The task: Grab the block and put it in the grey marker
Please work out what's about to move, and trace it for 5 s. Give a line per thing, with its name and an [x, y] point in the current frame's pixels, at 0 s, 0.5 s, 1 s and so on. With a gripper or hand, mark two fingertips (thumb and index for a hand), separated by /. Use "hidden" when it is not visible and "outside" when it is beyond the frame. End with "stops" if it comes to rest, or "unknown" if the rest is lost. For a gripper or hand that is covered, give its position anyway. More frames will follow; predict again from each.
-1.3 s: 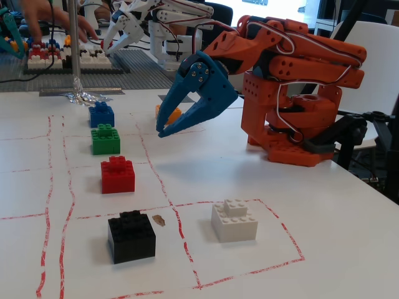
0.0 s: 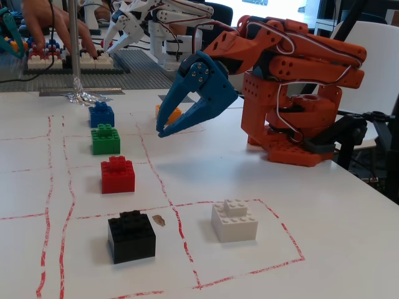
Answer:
blue block: [102, 115] [102, 115] [102, 115] [102, 115] [102, 115] [102, 115] [103, 115] [105, 112] [111, 107] [128, 97] [152, 79]
human hand: [41, 50]/[95, 57] [83, 44]/[93, 46] [82, 45]/[97, 47] [81, 46]/[98, 47] [80, 47]/[98, 48] [81, 48]/[98, 48] [78, 47]/[95, 47] [76, 44]/[92, 46] [71, 44]/[90, 46] [67, 44]/[92, 46] [79, 39]/[100, 41]
gripper: [166, 136]/[166, 136] [166, 137]/[166, 137] [173, 140]/[173, 140] [154, 129]/[154, 129] [118, 109]/[126, 108] [112, 109]/[143, 106] [104, 118]/[139, 116] [98, 128]/[130, 125] [102, 123]/[122, 122] [120, 106]/[134, 101] [162, 91]/[161, 85]

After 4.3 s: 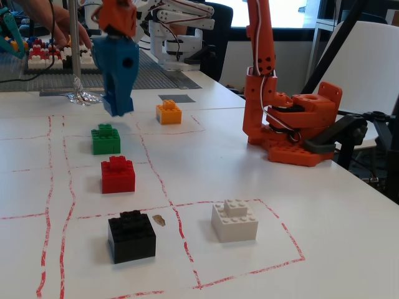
blue block: [118, 103] [142, 86] [166, 69] [178, 75] [180, 85] [179, 88] stops
human hand: [62, 46]/[89, 48] [74, 41]/[97, 43] [86, 36]/[104, 39] [56, 41]/[95, 51] [28, 50]/[50, 50] outside outside outside outside outside outside
gripper: [116, 115]/[134, 112] [145, 95]/[147, 89] [178, 83]/[176, 78] [188, 87]/[185, 82] [189, 97]/[185, 93] [189, 101]/[186, 96] [196, 85]/[190, 82] [185, 91]/[181, 85] [142, 115]/[142, 115] [146, 134]/[146, 134] [155, 132]/[155, 132]

